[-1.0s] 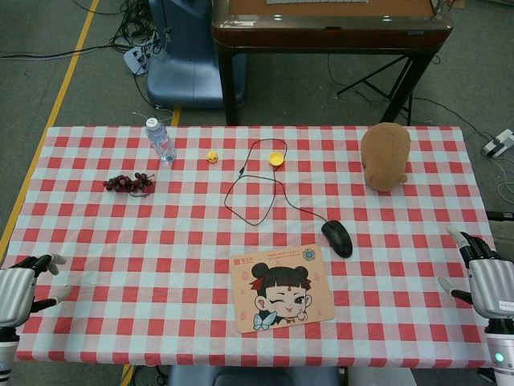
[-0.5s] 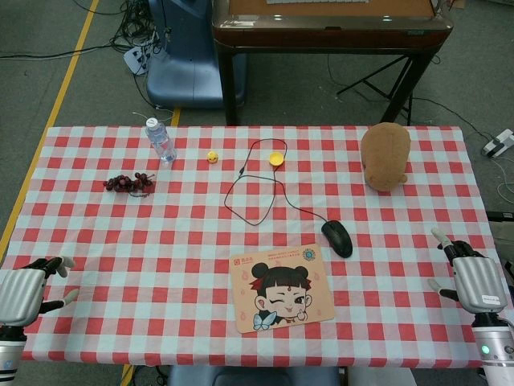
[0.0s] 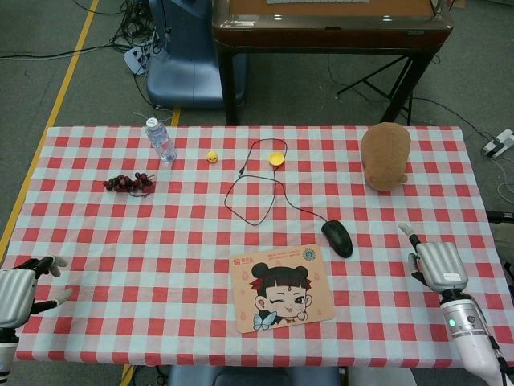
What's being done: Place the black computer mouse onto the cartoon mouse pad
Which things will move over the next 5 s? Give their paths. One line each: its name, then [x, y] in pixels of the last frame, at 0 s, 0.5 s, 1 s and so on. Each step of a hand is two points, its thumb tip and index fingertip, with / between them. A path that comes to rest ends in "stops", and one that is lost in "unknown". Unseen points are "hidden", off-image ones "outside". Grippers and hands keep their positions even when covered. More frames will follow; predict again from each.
black computer mouse: [337, 239] [337, 239] [337, 239] [337, 239] [335, 240] [327, 240] [324, 240] stops
left hand: [71, 290]/[67, 264] [67, 289]/[63, 263] [68, 289]/[64, 263] [67, 289]/[63, 263] [67, 289]/[63, 263] [65, 288]/[61, 262] [64, 287]/[60, 262] [63, 287]/[58, 261] stops
right hand: [411, 255]/[400, 225] [394, 254]/[380, 233] [386, 258]/[374, 239] [373, 259]/[360, 240] [365, 260]/[352, 243] [353, 263]/[338, 247] [351, 272]/[333, 248] [351, 266]/[330, 235] [334, 244]/[319, 223] [328, 249]/[316, 229] [322, 249]/[312, 232]

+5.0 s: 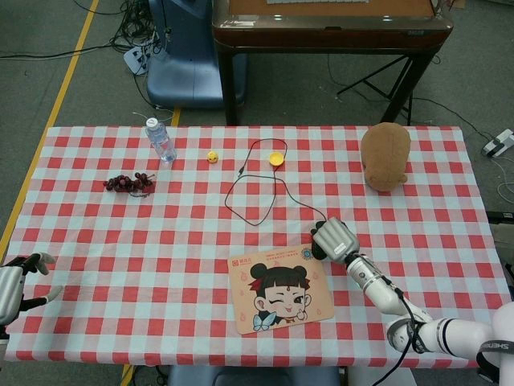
black computer mouse: [323, 240] [326, 241] [333, 240] [328, 238] [312, 255] [297, 271] [287, 281] [284, 286] stops
left hand: [61, 286]/[55, 261] [60, 286]/[54, 261] [60, 286]/[54, 261] [60, 286]/[54, 261] [53, 284]/[45, 258] [47, 282]/[39, 257] [44, 282]/[36, 258] [43, 283]/[35, 258] [46, 284]/[39, 258] [56, 286]/[50, 260] [64, 287]/[60, 262]
right hand: [322, 249]/[312, 232] [320, 250]/[311, 234] [322, 252]/[314, 233] [319, 250]/[309, 232] [299, 270]/[290, 252] [281, 288]/[274, 270] [272, 300]/[266, 284] [268, 305]/[259, 289] [278, 304]/[267, 280] [321, 296]/[308, 263] [357, 288]/[335, 251]

